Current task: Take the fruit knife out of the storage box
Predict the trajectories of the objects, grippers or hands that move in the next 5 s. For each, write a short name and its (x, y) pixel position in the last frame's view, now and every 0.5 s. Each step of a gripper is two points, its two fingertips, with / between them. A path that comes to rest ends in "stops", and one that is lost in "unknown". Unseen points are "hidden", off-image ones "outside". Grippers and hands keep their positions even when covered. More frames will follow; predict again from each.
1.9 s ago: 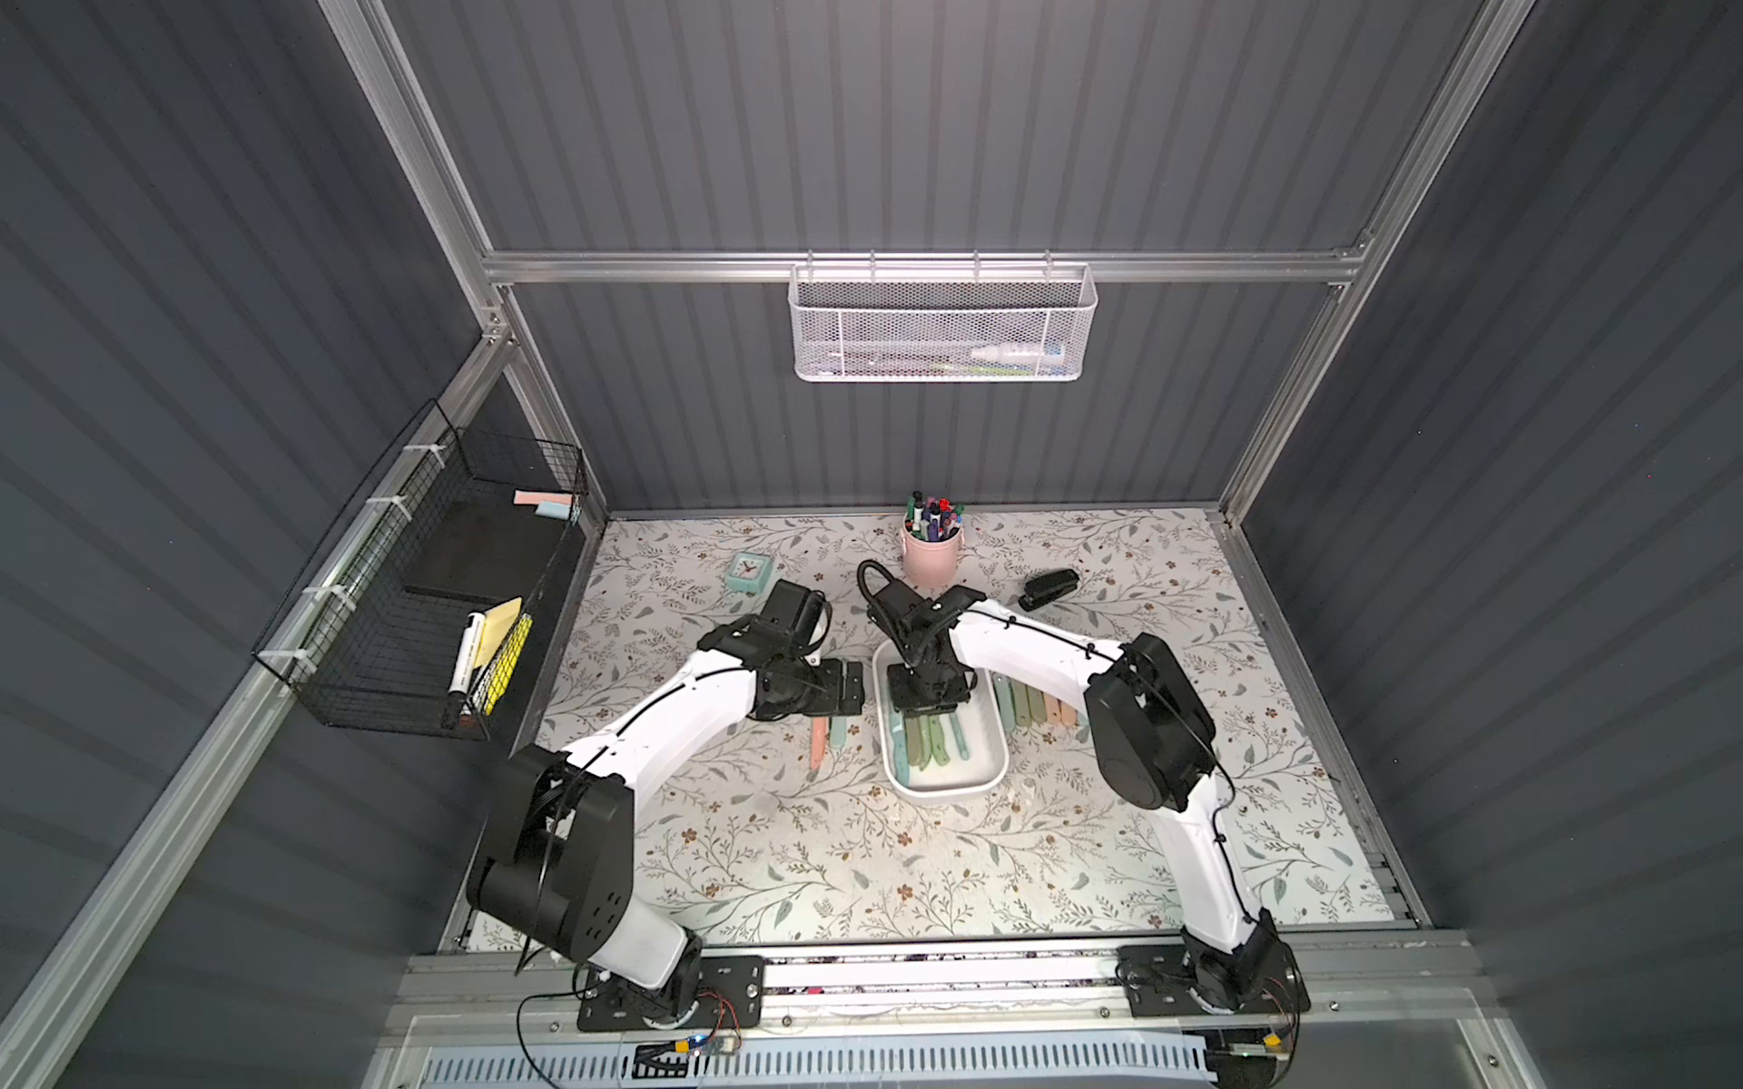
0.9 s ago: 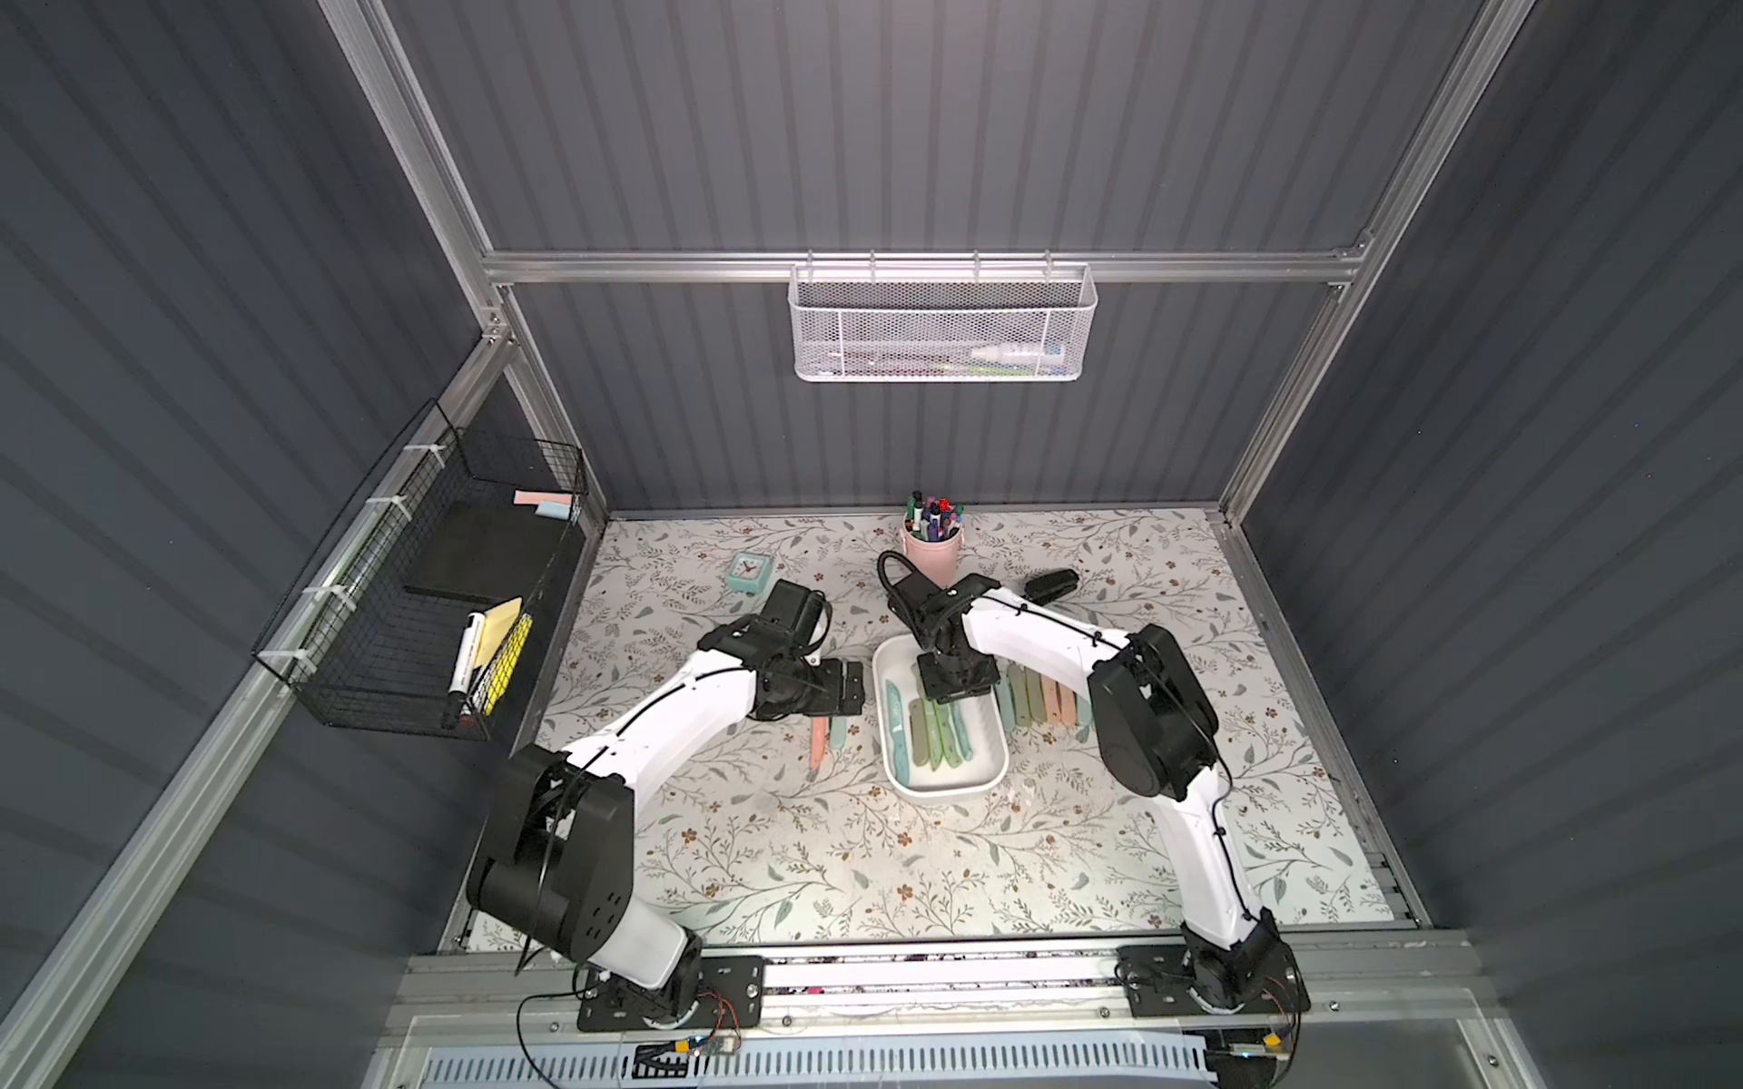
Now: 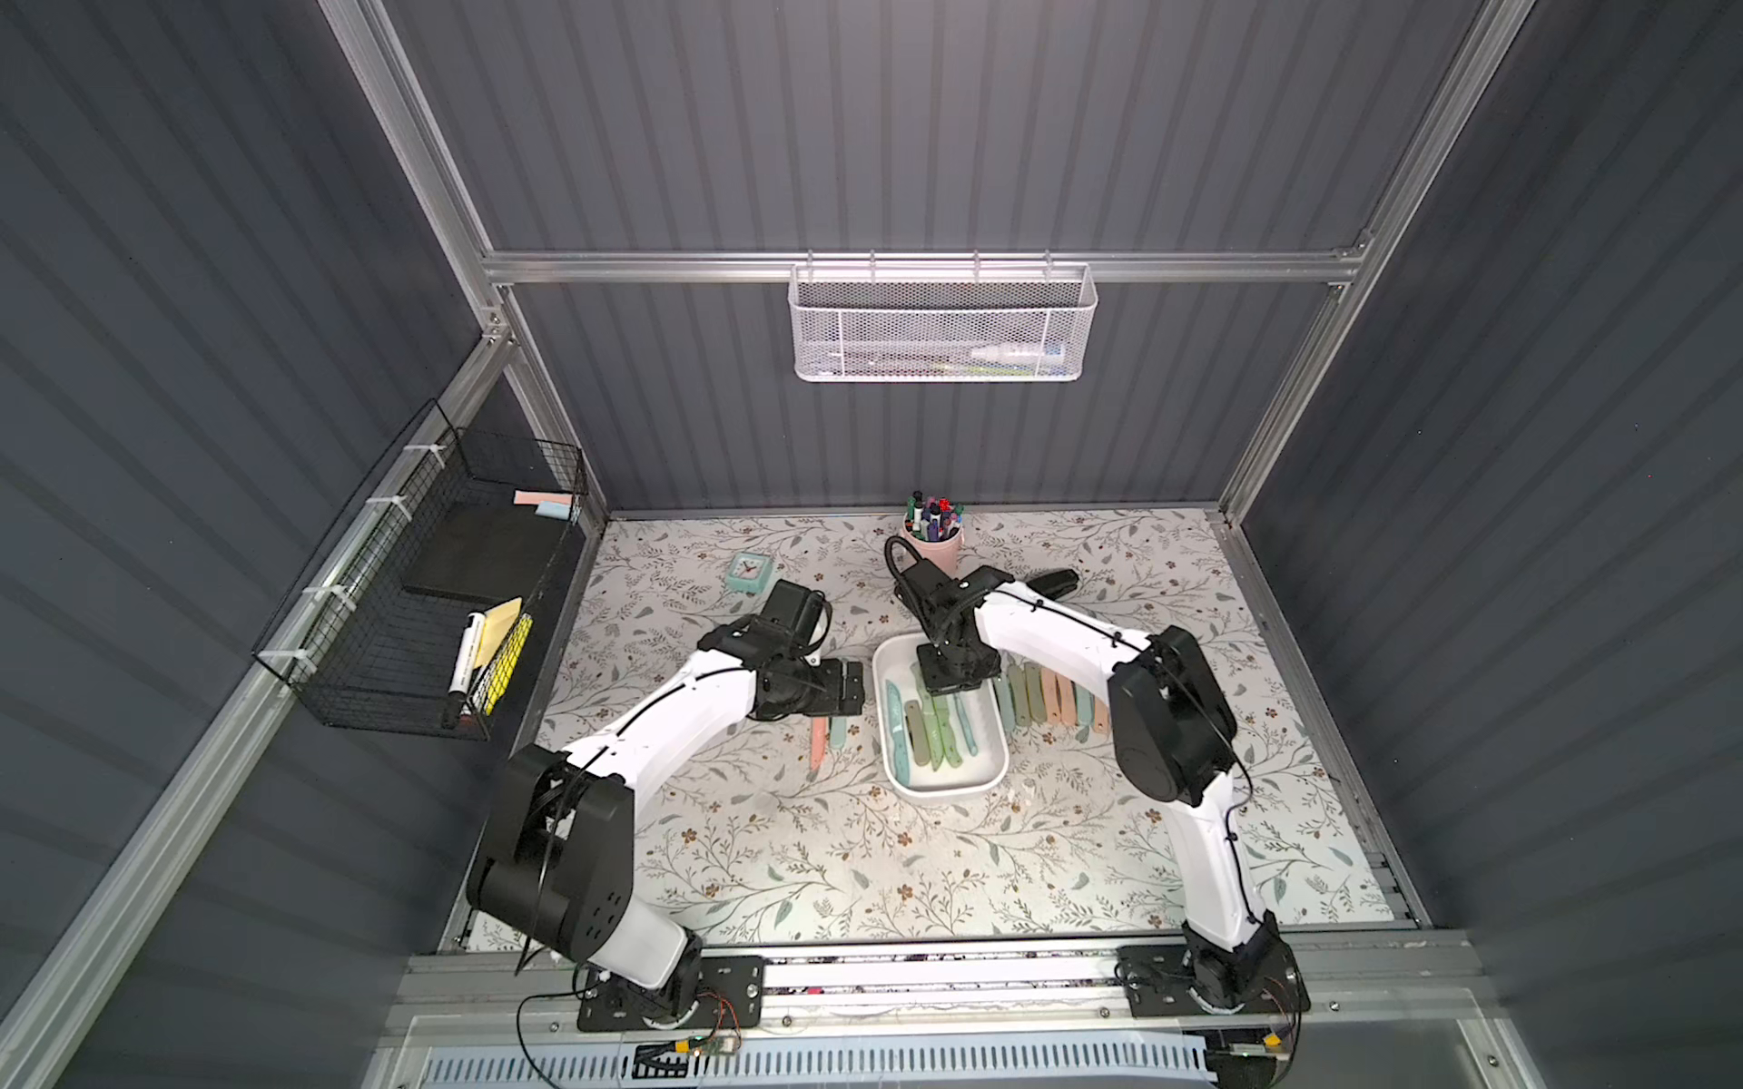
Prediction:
teal fruit knife: (961, 713) (1038, 640) (1138, 702) stops
robot's left gripper: (800, 699)/(863, 694) (800, 700)/(862, 694) (800, 702)/(863, 696) (800, 702)/(863, 696) (800, 702)/(863, 697) (801, 702)/(864, 697) (865, 678)/(929, 687) (907, 687)/(944, 689) (909, 692)/(930, 691) (916, 689)/(936, 689) (926, 690)/(937, 689)
robot's right gripper: (951, 686)/(956, 685) (1033, 642)/(1037, 642) (1136, 681)/(1139, 683) (1134, 690)/(1138, 692) (1127, 685)/(1136, 690) (1130, 674)/(1153, 685) (1077, 643)/(1118, 657) (1049, 656)/(1091, 666) (1046, 662)/(1087, 671) stops

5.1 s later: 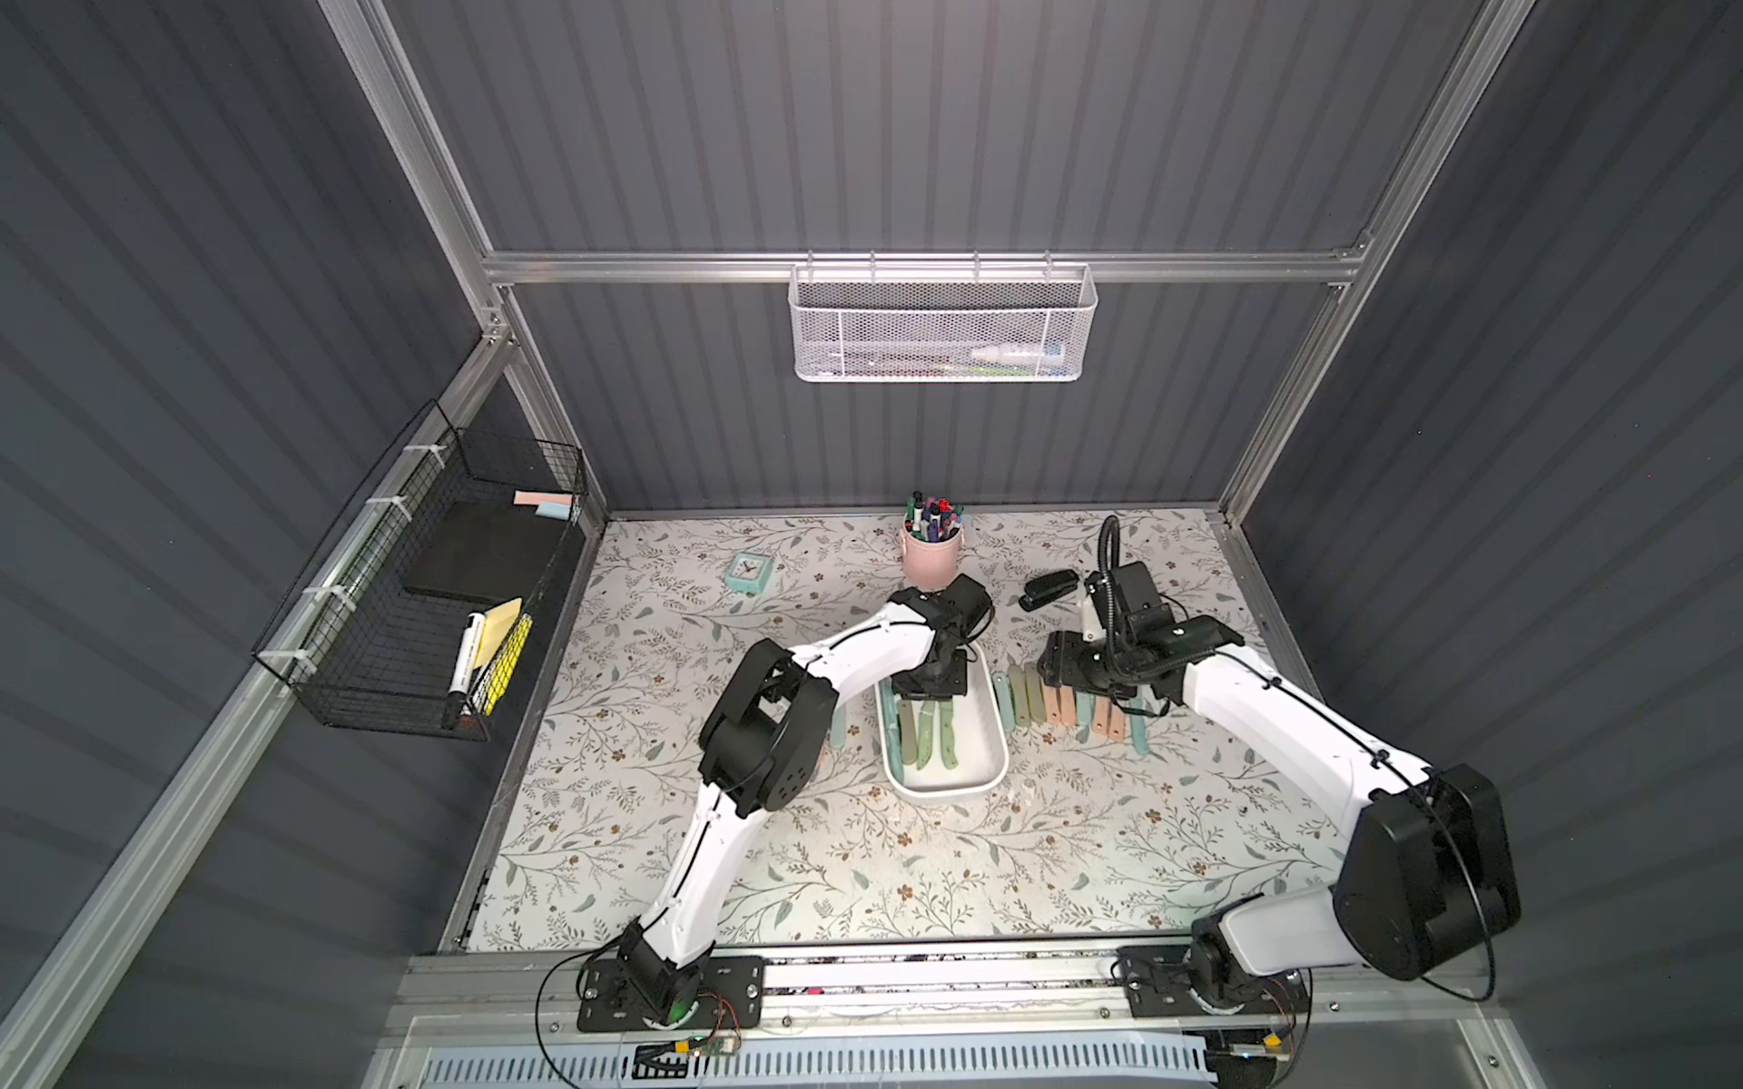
green fruit knife: (926, 719) (929, 711) (926, 705) (817, 711) (798, 732) stops
robot's left gripper: (927, 689)/(938, 689) (932, 673)/(943, 672) (925, 664)/(936, 663) (810, 664)/(822, 660) (792, 699)/(803, 696) (794, 704)/(806, 700) (784, 699)/(813, 690) (770, 658)/(833, 644) stops
robot's right gripper: (1039, 666)/(1080, 675) (1037, 671)/(1078, 679) (1034, 670)/(1076, 678) (1027, 676)/(1068, 684) (1022, 672)/(1063, 680) (1018, 674)/(1059, 681) (1000, 680)/(1041, 685) (927, 700)/(969, 694) (926, 712)/(967, 707) (922, 703)/(960, 698) (926, 700)/(953, 698)

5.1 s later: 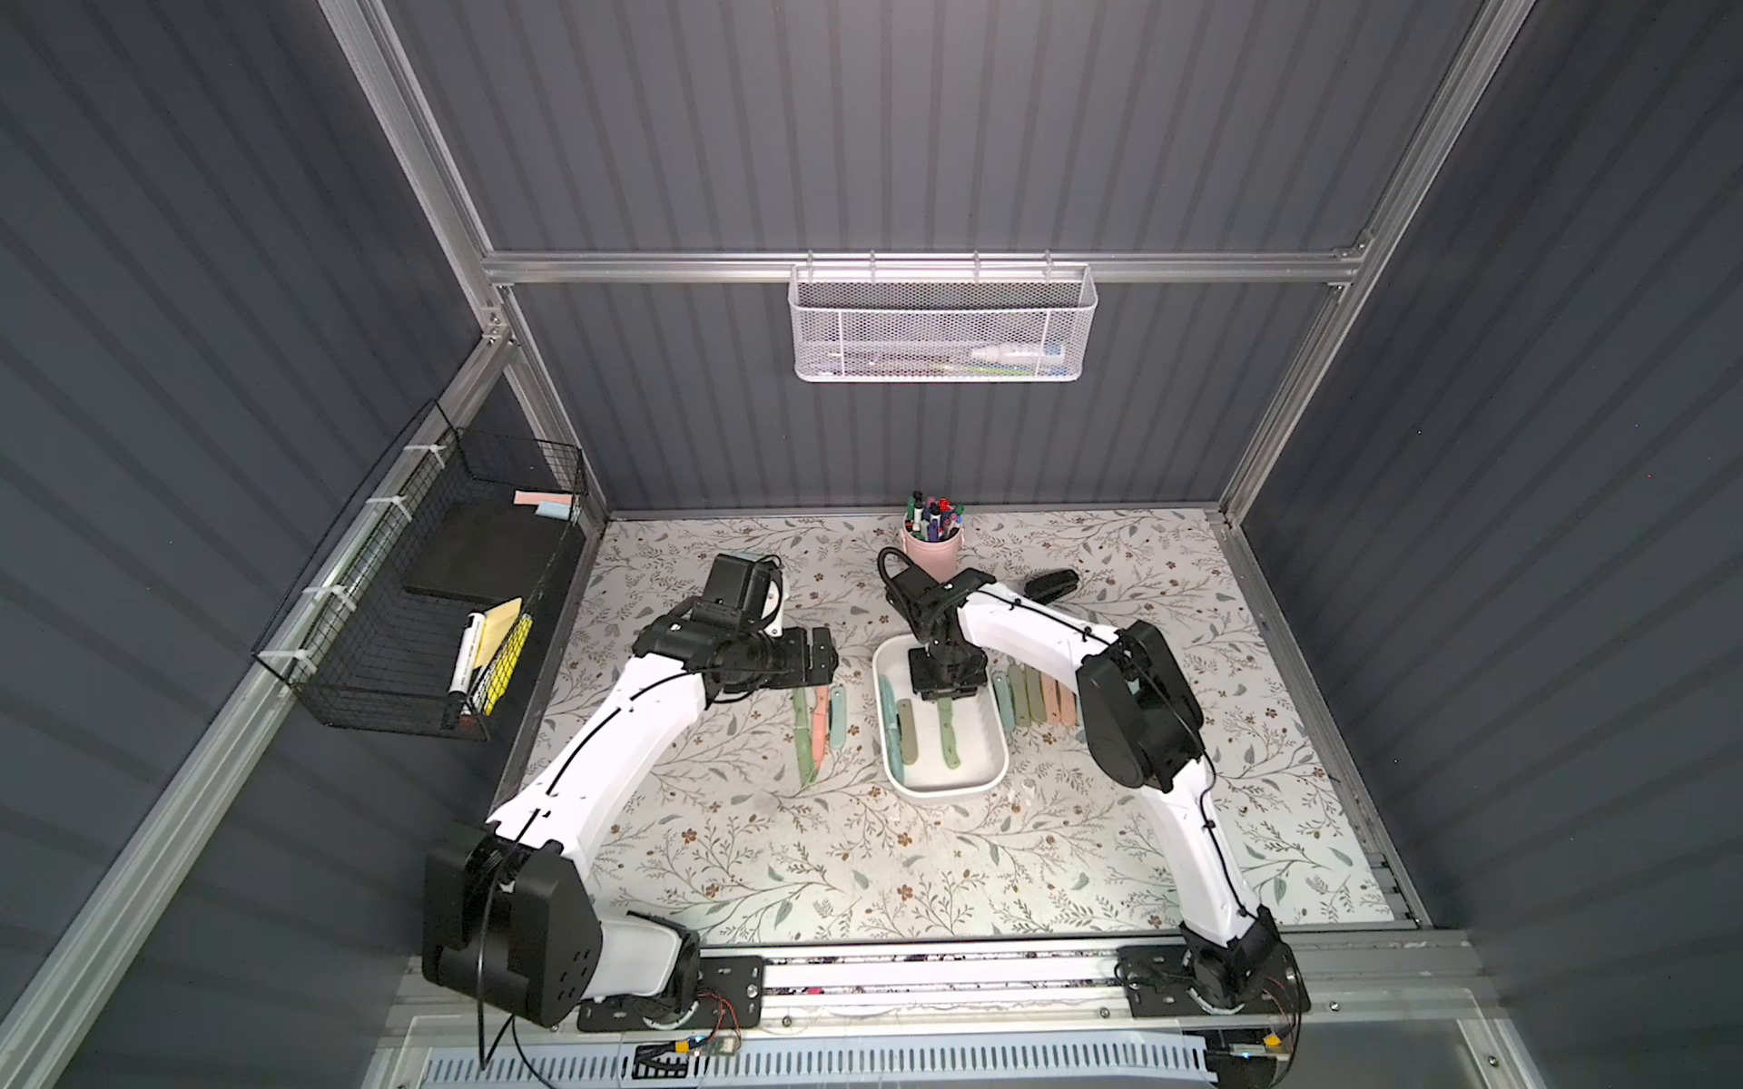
green fruit knife: (948, 719) (948, 719) (965, 699) (1050, 679) (1161, 706) (1151, 708) (1150, 708) (1155, 708) (1155, 708) (1155, 708) hidden
robot's left gripper: (770, 666)/(834, 656) (770, 666)/(834, 656) (770, 666)/(834, 656) (777, 670)/(840, 660) (815, 668)/(870, 658) (817, 668)/(872, 659) (817, 668)/(872, 659) (817, 668)/(872, 659) (815, 671)/(873, 664) (803, 674)/(865, 669) (800, 674)/(861, 669)
robot's right gripper: (931, 700)/(950, 699) (936, 699)/(948, 698) (937, 663)/(950, 662) (1056, 639)/(1069, 641) (1158, 686)/(1171, 688) (1147, 680)/(1160, 682) (1143, 683)/(1157, 684) (1140, 683)/(1160, 685) (1101, 643)/(1127, 648) (928, 699)/(972, 695) (883, 735)/(929, 725)

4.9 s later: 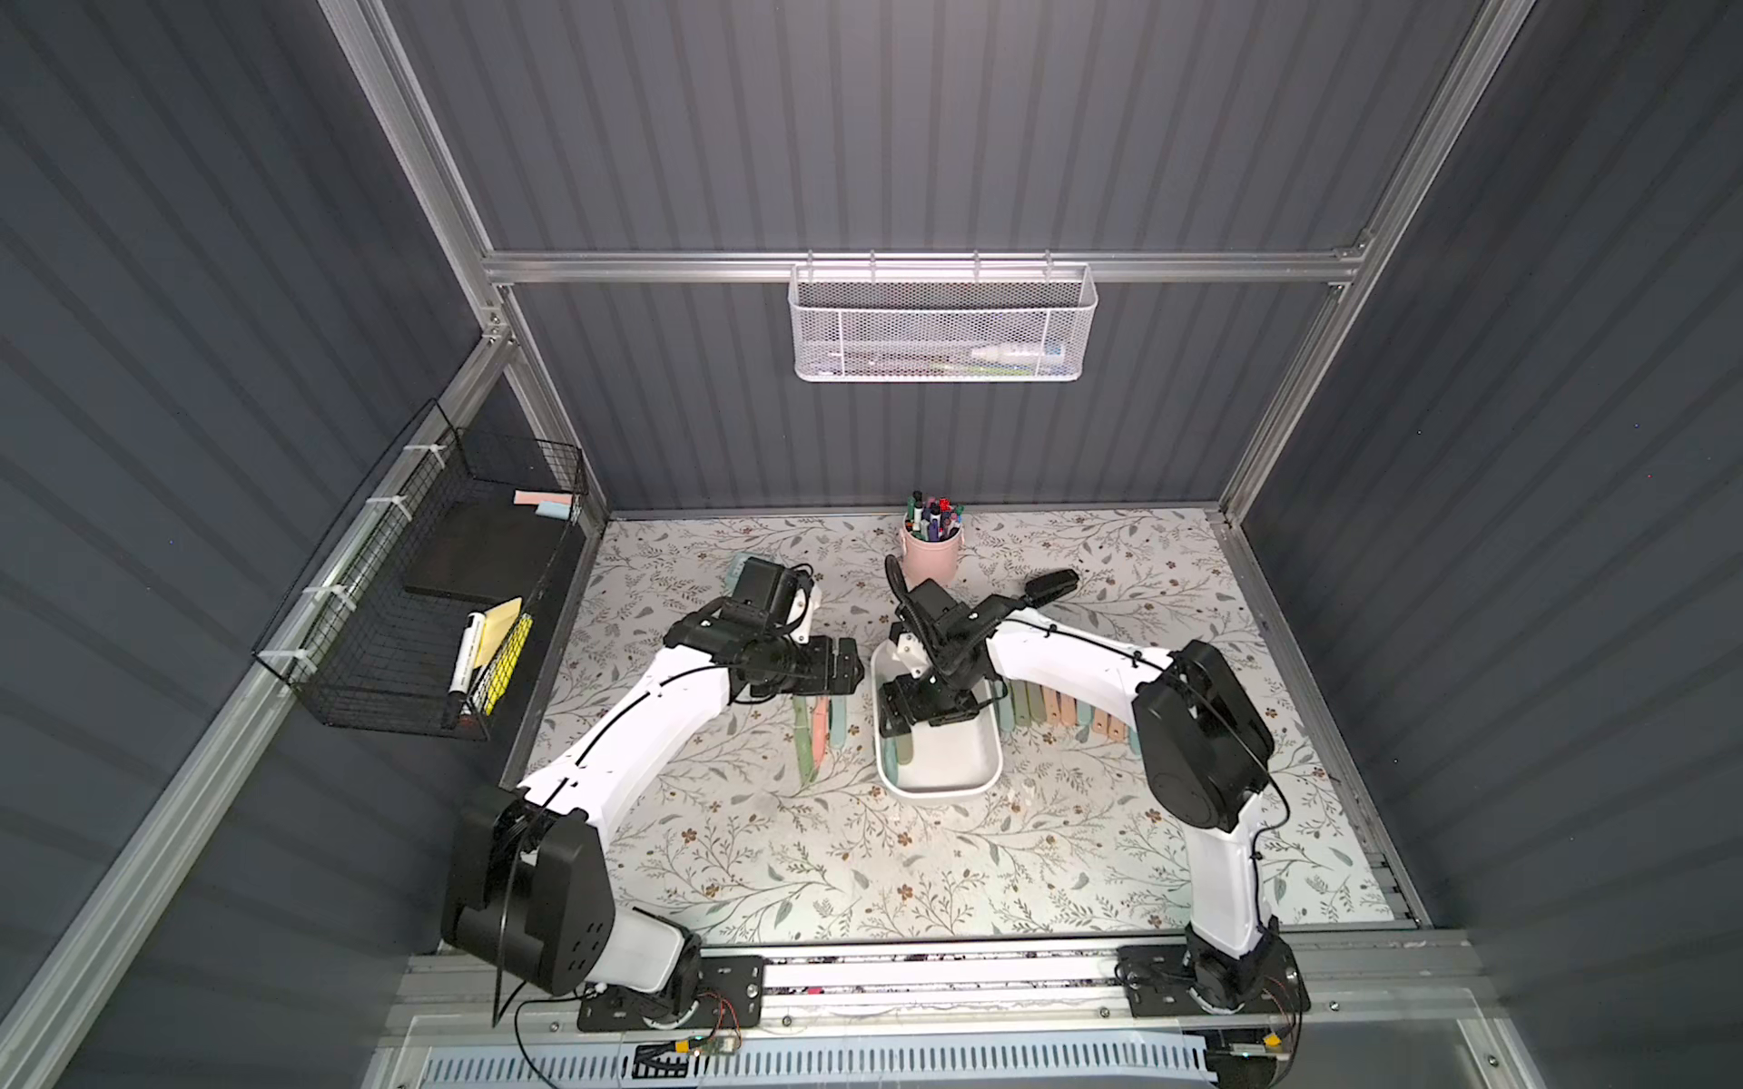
short olive folding knife: (904, 732) (904, 732) (926, 723) (937, 719) (937, 712) (975, 679) (1122, 665) (1148, 684) (1174, 702) stops
robot's right gripper: (882, 733)/(929, 723) (889, 740)/(930, 730) (922, 724)/(958, 713) (926, 723)/(948, 717) (930, 723)/(945, 719) (947, 664)/(962, 662) (1124, 670)/(1140, 674) (1171, 704)/(1188, 707) (1165, 708)/(1181, 711) (1157, 706)/(1181, 712) (1163, 685)/(1189, 692)

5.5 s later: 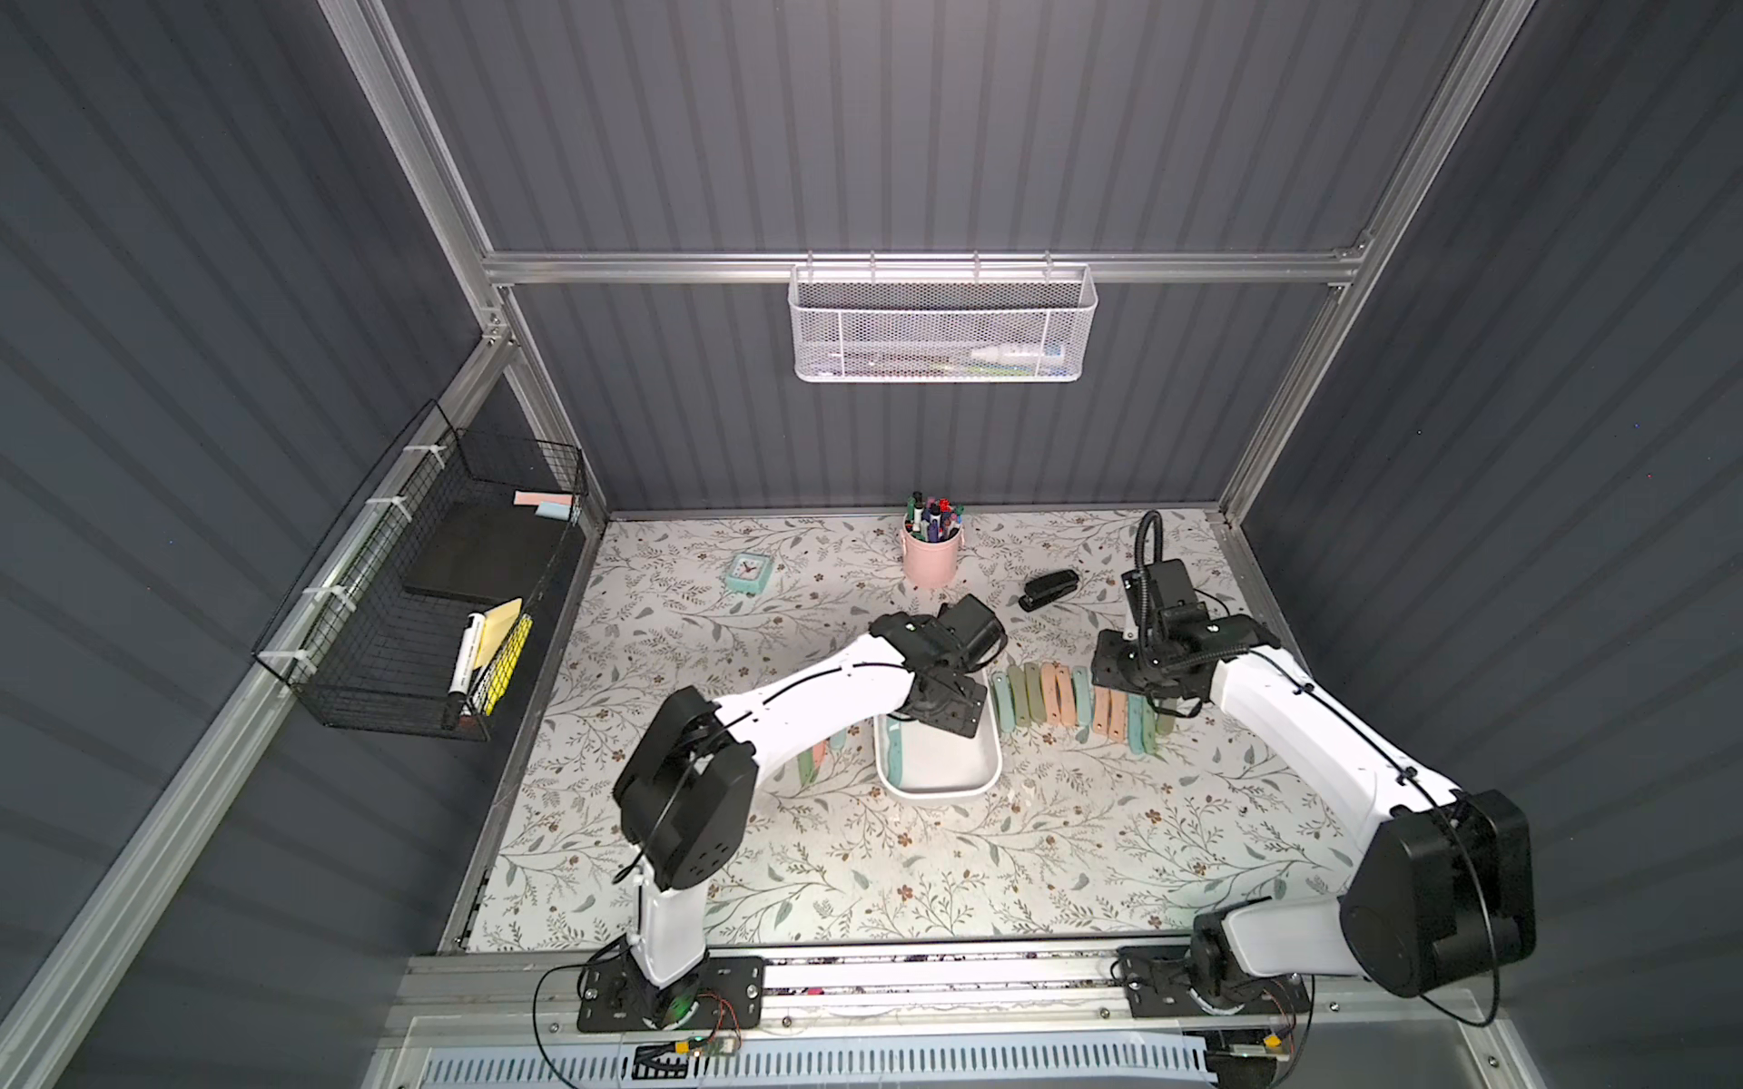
teal fruit knife: (893, 732) (893, 732) (890, 732) (907, 724) (910, 724) (912, 721) (912, 721) (911, 721) (908, 719) (900, 705) (892, 692)
robot's left gripper: (901, 692)/(963, 706) (889, 727)/(945, 721) (891, 717)/(939, 705) (911, 706)/(950, 701) (918, 698)/(968, 698) (913, 691)/(954, 697) (904, 688)/(937, 698) (913, 693)/(929, 697) (914, 693)/(926, 695) (913, 689)/(925, 691) (906, 649)/(919, 650)
robot's right gripper: (1094, 665)/(1127, 673) (1070, 669)/(1102, 675) (1062, 675)/(1093, 681) (1058, 678)/(1090, 683) (1055, 681)/(1087, 686) (1053, 681)/(1086, 686) (1050, 685)/(1083, 690) (1048, 686)/(1083, 691) (1039, 684)/(1082, 690) stops

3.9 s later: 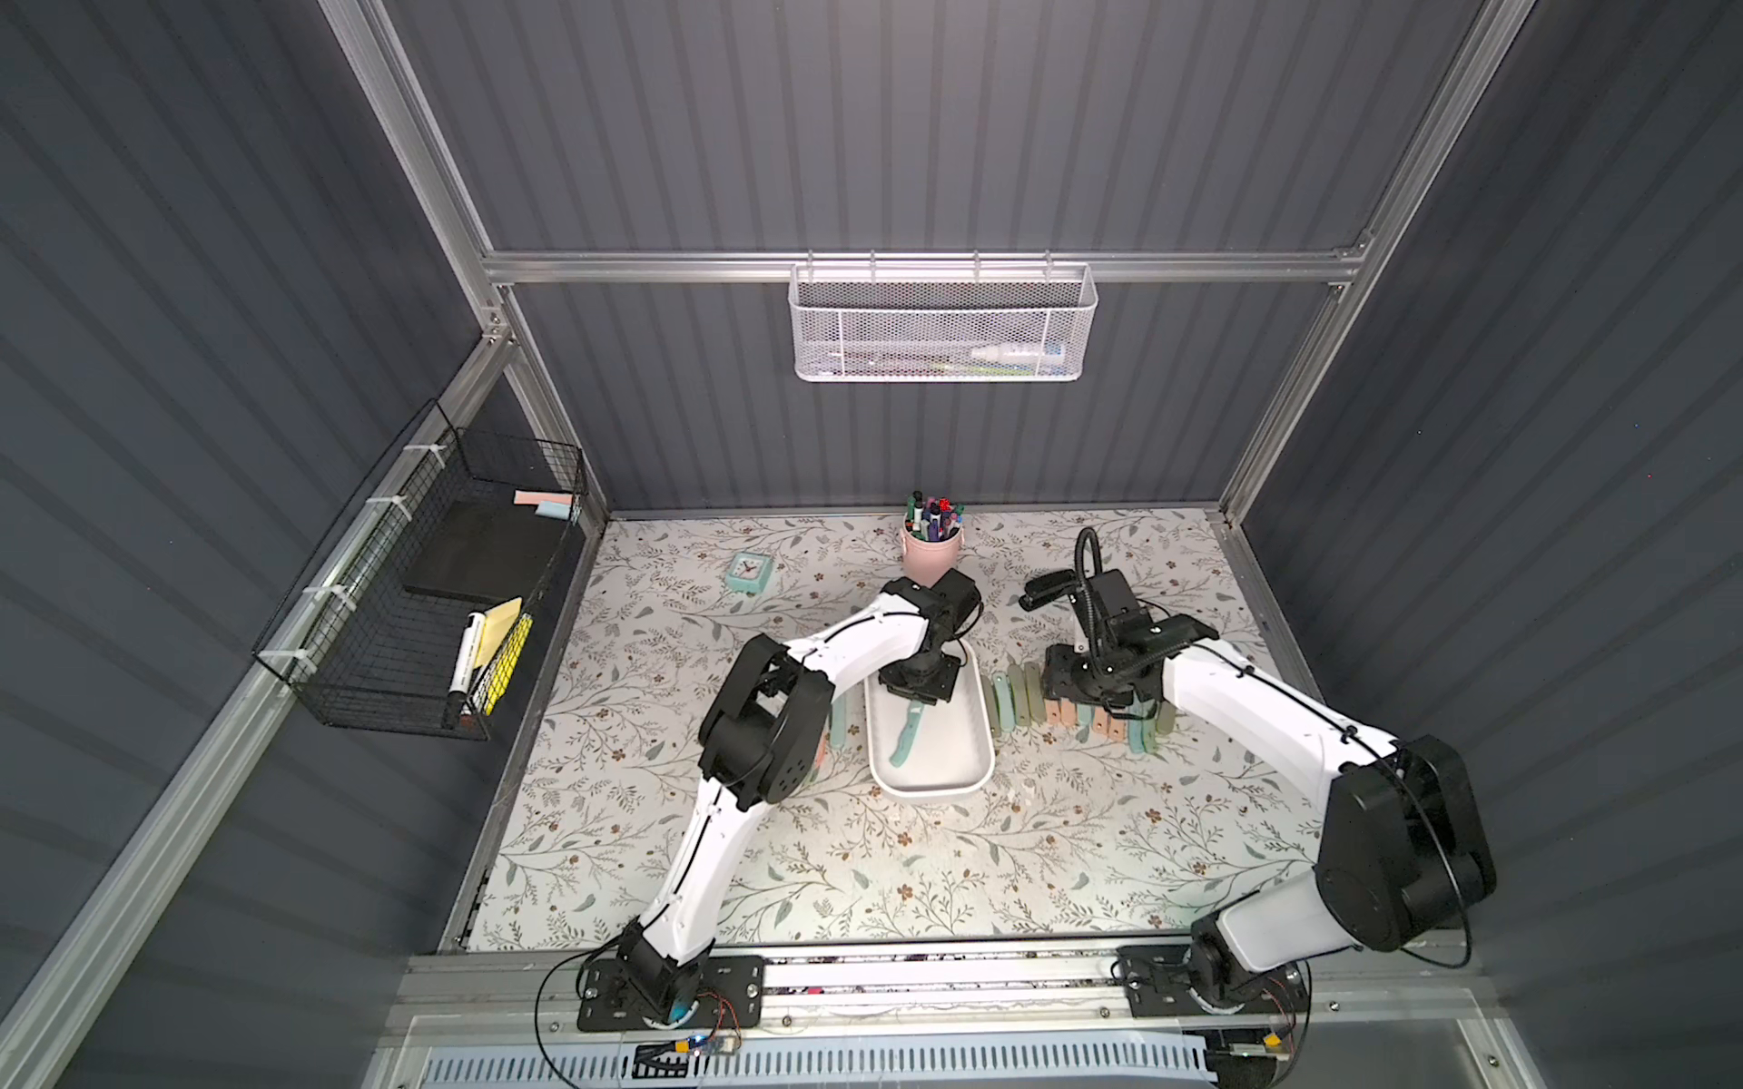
teal fruit knife: (910, 721) (902, 708) (894, 694) (825, 725) (785, 749) (793, 730) stops
robot's left gripper: (914, 693)/(926, 696) (912, 693)/(924, 695) (915, 655)/(927, 656) (797, 673)/(809, 671) (770, 723)/(782, 720) (784, 700)/(796, 697) (779, 704)/(801, 698) (752, 664)/(814, 648) stops
robot's right gripper: (1042, 683)/(1082, 689) (1026, 683)/(1091, 691) (1026, 685)/(1091, 693) (1025, 685)/(1090, 693) (1022, 688)/(1086, 695) (1021, 691)/(1085, 698) (1018, 685)/(1082, 692) (931, 689)/(995, 678) (896, 758)/(959, 741) (893, 772)/(955, 756) (927, 764)/(931, 762)

